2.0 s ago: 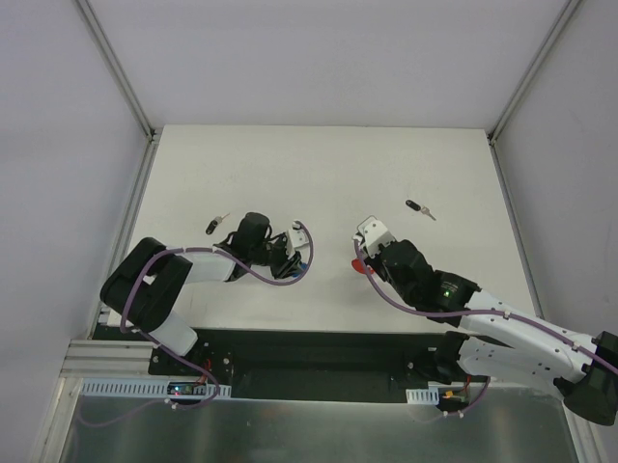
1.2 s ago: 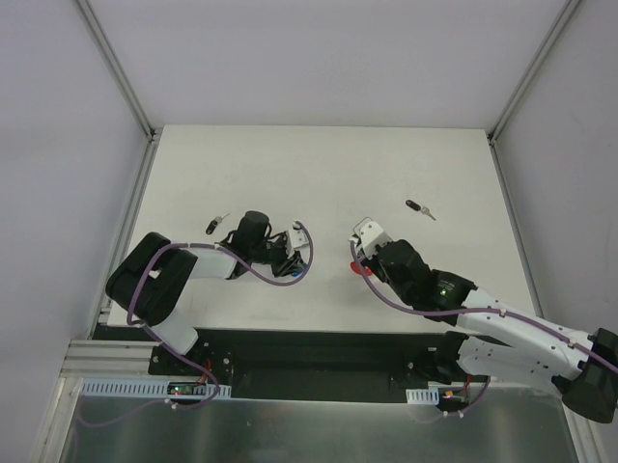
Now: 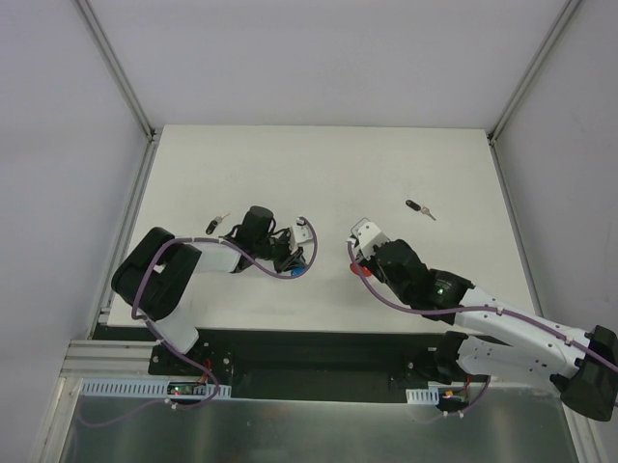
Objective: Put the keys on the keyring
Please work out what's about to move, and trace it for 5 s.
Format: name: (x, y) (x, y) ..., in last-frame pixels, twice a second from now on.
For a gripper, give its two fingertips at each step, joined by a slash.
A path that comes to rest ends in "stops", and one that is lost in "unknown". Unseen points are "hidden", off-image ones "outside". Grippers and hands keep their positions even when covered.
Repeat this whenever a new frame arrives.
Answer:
key with blue tag: (299, 270) (302, 270) (303, 265) (299, 246) (297, 254) (297, 268) (296, 276) stops
keyring with red fob: (361, 265) (361, 266) (360, 267) (355, 275) (342, 285) (323, 282) (308, 285) (304, 286) stops
robot's left gripper: (307, 260)/(307, 263) (308, 262)/(308, 263) (308, 258)/(308, 258) (303, 240)/(303, 241) (294, 242)/(295, 243) (295, 262)/(295, 263) (296, 266)/(296, 267) stops
robot's right gripper: (374, 250)/(374, 250) (374, 250)/(374, 250) (373, 251)/(373, 251) (368, 263)/(368, 263) (352, 269)/(352, 269) (327, 265)/(327, 265) (312, 267)/(312, 267) (309, 270)/(309, 270) (306, 270)/(306, 270) stops

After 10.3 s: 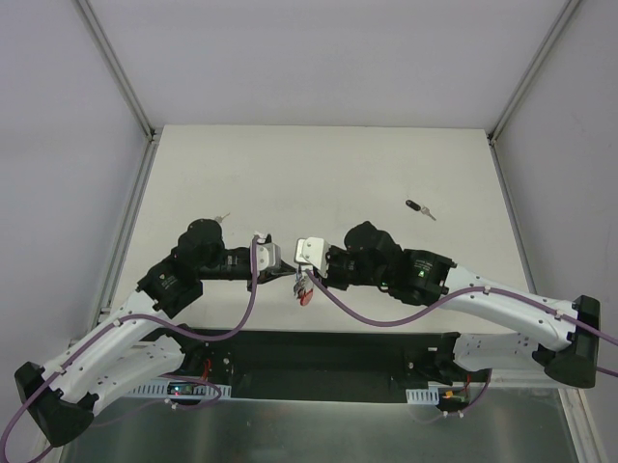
keyring with red fob: (304, 288) (304, 288) (303, 288) (303, 288) (302, 288) (302, 287) (302, 287) (303, 291) (308, 289) (342, 277) (346, 273)
robot's right gripper: (308, 270)/(308, 270) (308, 269)/(308, 269) (307, 270)/(307, 270) (307, 271)/(307, 271) (307, 271)/(307, 271) (307, 270)/(307, 270) (307, 270)/(307, 270) (306, 273)/(306, 273) (309, 271)/(309, 271) (350, 260)/(350, 260) (358, 260)/(358, 260)

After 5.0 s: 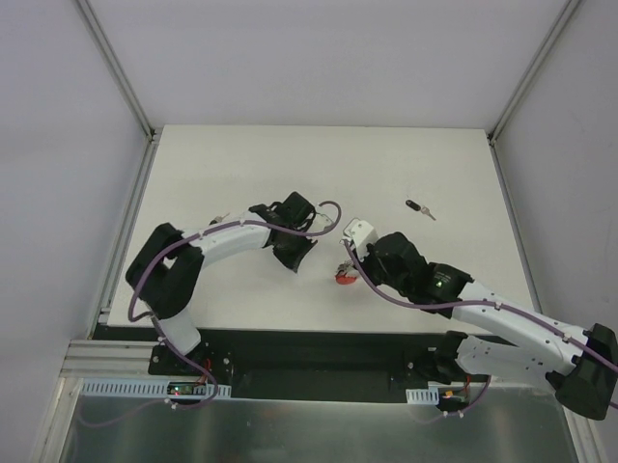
key with blue tag: (295, 268) (302, 264) (326, 284) (327, 288) (327, 288) (319, 280) (307, 268) (297, 259) (296, 260) hidden (296, 264)
keyring with red fob: (347, 273) (351, 274) (335, 284) (331, 286) (329, 287) (322, 278) (312, 265) (297, 255) (260, 254) (232, 257) (229, 255)
robot's left gripper: (298, 267)/(299, 268) (306, 237)/(316, 250) (317, 245)/(321, 264) (328, 258)/(329, 268) (335, 264)/(335, 267) (336, 268)/(336, 269) (325, 263)/(325, 264) (279, 223)/(280, 224) (233, 233)/(233, 233) (222, 237)/(223, 238) (219, 236)/(220, 237)
robot's right gripper: (359, 260)/(359, 260) (357, 259)/(357, 259) (341, 266)/(341, 266) (335, 269)/(335, 269) (334, 270)/(334, 270) (336, 272)/(336, 271) (340, 267)/(349, 247) (331, 257)/(353, 233) (296, 266)/(317, 247) (284, 282)/(306, 264) (270, 286)/(292, 267)

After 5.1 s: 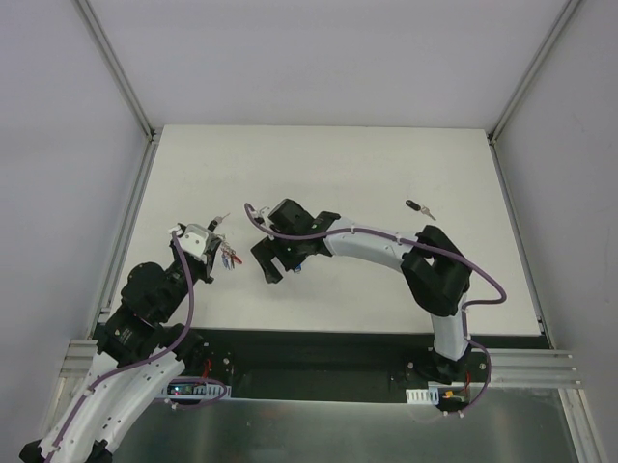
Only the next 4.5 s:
key with blue tag: (296, 264) (295, 261) (298, 262) (304, 262) (307, 264) (309, 265) (306, 268) (304, 273) stops
robot's right gripper: (269, 279)/(291, 260) (264, 272)/(284, 254) (269, 272)/(291, 256) (289, 272)/(313, 259) (294, 285)/(317, 270) (290, 271)/(309, 251) (289, 278)/(306, 259) (293, 293)/(311, 275) (298, 260)/(305, 247) (300, 265)/(302, 258)

